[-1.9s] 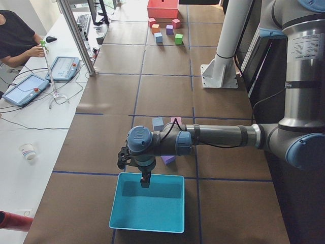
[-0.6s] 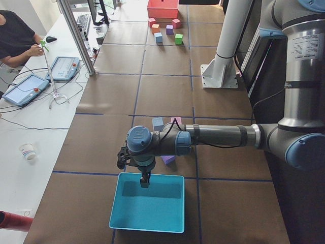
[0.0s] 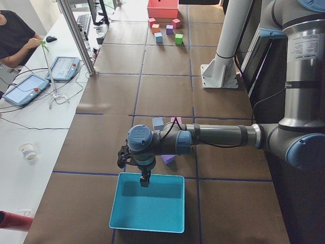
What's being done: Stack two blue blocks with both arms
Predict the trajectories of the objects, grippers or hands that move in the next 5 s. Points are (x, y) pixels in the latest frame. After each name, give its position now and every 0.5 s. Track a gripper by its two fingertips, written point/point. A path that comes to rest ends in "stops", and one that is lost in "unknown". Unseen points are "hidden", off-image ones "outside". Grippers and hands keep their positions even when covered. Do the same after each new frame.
light blue block: (158, 38) (158, 38) (158, 38) (158, 38) (158, 38) (158, 38) (158, 38) (155, 38) (152, 38) (151, 50) (150, 68)
robot's right gripper: (158, 1)/outside (156, 4)/(155, 1) (154, 15)/(154, 11) (156, 27)/(156, 23) (157, 33)/(156, 28) (159, 36)/(157, 32) (159, 38)/(158, 33) (158, 38)/(157, 35) (152, 36)/(152, 34) (151, 49)/(151, 46) (150, 69)/(151, 65)

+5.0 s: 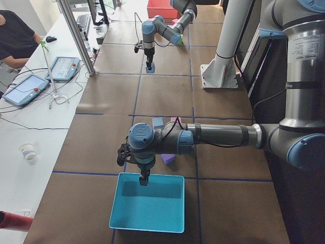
robot's left gripper: (147, 182)/(150, 163) (147, 182)/(150, 163) (147, 181)/(150, 163) (147, 181)/(150, 162) (146, 181)/(150, 162) (145, 179)/(149, 161) (141, 166)/(146, 148) (146, 135)/(148, 119) (152, 118)/(151, 105) (154, 122)/(153, 110) (156, 127)/(154, 116)
robot's right gripper: (150, 69)/(151, 65) (150, 74)/(152, 70) (151, 74)/(152, 69) (152, 73)/(153, 68) (151, 73)/(153, 65) (148, 65)/(151, 58) (148, 46)/(151, 40) (144, 29)/(145, 23) (142, 14)/(141, 8) (146, 5)/(144, 1) (147, 4)/outside

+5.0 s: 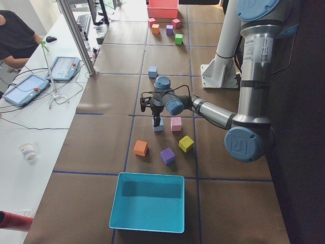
light blue block: (158, 124) (158, 124) (159, 121) (158, 111) (153, 87) (151, 72) (150, 65) (149, 59) (150, 62) (151, 64) (152, 65)
robot's left gripper: (156, 127)/(154, 116) (160, 130)/(158, 119) (160, 127)/(159, 120) (161, 115)/(160, 109) (156, 87)/(156, 82) (150, 70)/(150, 65) (148, 61)/(148, 56) (150, 62)/(151, 58) (152, 65)/(153, 60) (152, 66)/(153, 62) (152, 68)/(153, 64)
robot's right gripper: (147, 4)/outside (147, 4)/outside (147, 3)/outside (147, 2)/outside (152, 3)/outside (159, 4)/outside (163, 3)/outside stops

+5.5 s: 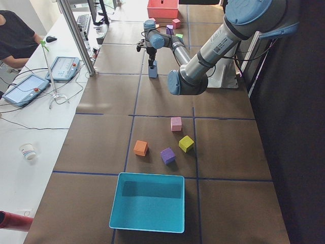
robot's left gripper: (153, 69)/(154, 63) (153, 68)/(155, 60) (154, 60)/(156, 52) (155, 64)/(157, 56) (142, 89)/(147, 79) (140, 132)/(147, 119) (144, 171)/(149, 154) (143, 180)/(147, 162) (144, 181)/(148, 163) (146, 183)/(149, 164) (146, 184)/(149, 165)

